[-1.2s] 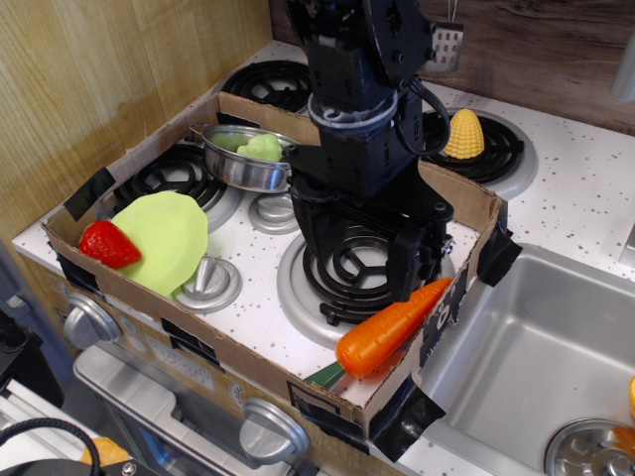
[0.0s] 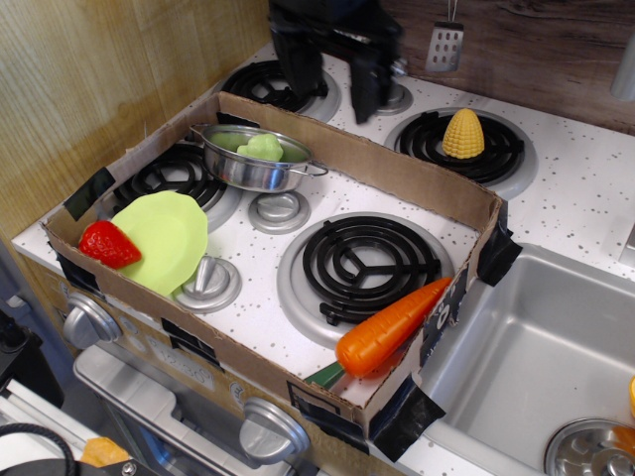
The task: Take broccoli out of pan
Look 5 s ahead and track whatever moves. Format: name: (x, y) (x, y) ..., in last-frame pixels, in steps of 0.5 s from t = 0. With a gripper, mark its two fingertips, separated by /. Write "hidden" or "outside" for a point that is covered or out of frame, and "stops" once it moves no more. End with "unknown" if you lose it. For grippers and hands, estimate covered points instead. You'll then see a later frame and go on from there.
green toy broccoli: (260, 152) (260, 152) (260, 152) (260, 152) (260, 152) (260, 153) (259, 151) (249, 116) (290, 102) (341, 117) (384, 160)
black robot gripper: (304, 95)/(363, 122) (256, 77)/(312, 105) (229, 81)/(287, 109) (223, 115)/(276, 138) (229, 139)/(281, 159) (239, 152)/(285, 168) (245, 153)/(268, 162) (235, 114)/(259, 124) (276, 98)/(305, 108) (327, 114)/(360, 122) (373, 160)/(407, 168)

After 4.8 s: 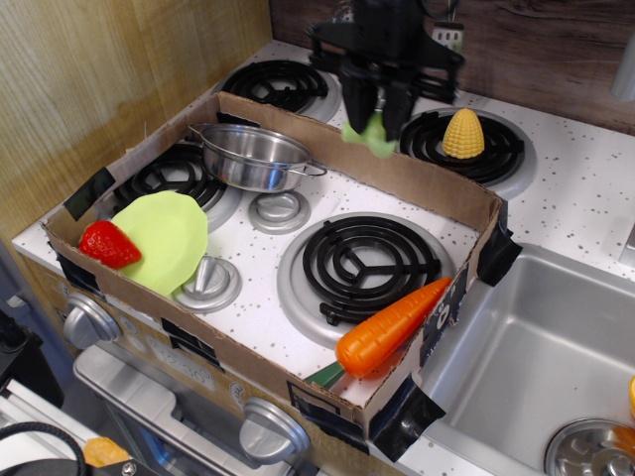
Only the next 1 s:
green toy broccoli: (371, 135) (394, 194) (373, 236)
black robot gripper: (358, 133)/(392, 140) (383, 196)/(418, 205) (361, 242)/(395, 250)

